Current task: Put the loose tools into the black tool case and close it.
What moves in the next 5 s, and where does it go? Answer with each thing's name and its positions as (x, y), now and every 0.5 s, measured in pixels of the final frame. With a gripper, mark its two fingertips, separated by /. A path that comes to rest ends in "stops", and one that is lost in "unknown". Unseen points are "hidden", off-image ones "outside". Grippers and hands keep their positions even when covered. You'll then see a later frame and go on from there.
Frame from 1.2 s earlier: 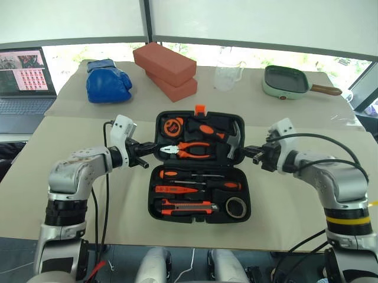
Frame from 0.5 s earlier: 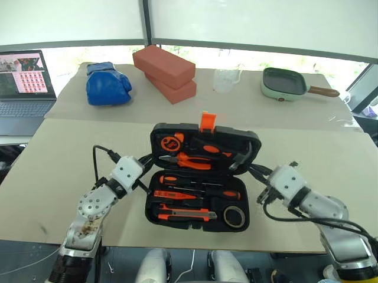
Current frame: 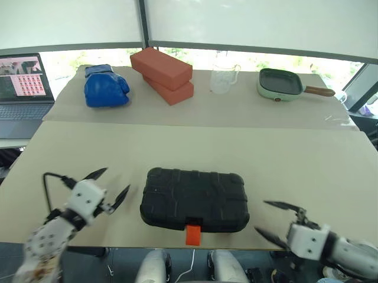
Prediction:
black tool case: (194, 200) (196, 193) (197, 186) (202, 185) stops
left gripper: (108, 167)/(130, 185) (132, 169)/(143, 180) (155, 171)/(155, 175) (175, 160)/(175, 163) (194, 171)/(193, 174) (198, 174)/(197, 176) stops
right gripper: (263, 201)/(254, 227) (248, 199)/(244, 213) (234, 198)/(234, 200) (241, 205)/(241, 207) (229, 212)/(229, 215) (222, 209)/(222, 211) (220, 206)/(220, 208) (220, 203)/(220, 206) (220, 197)/(220, 199) (232, 206)/(224, 218) (228, 201)/(212, 215)

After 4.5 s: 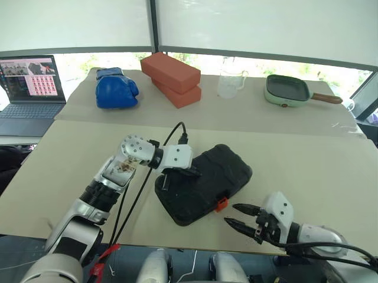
black tool case: (202, 185) (202, 185) (202, 185) (204, 185) (205, 186) (205, 186) (205, 186) (205, 186) (205, 186) (205, 186) (194, 187)
left gripper: (201, 173)/(201, 176) (201, 173)/(200, 176) (201, 173)/(200, 176) (203, 173)/(202, 176) (205, 173)/(204, 176) (206, 172)/(205, 175) (207, 172)/(206, 175) (207, 173)/(207, 176) (206, 172)/(205, 175) (206, 172)/(205, 175) (126, 176)/(131, 199)
right gripper: (232, 206)/(224, 218) (228, 201)/(212, 215) (224, 201)/(212, 211) (228, 203)/(218, 209) (229, 204)/(220, 209) (224, 204)/(220, 208) (220, 204)/(220, 207) (229, 208)/(229, 210) (220, 207)/(220, 209) (228, 205)/(228, 207) (286, 187)/(286, 216)

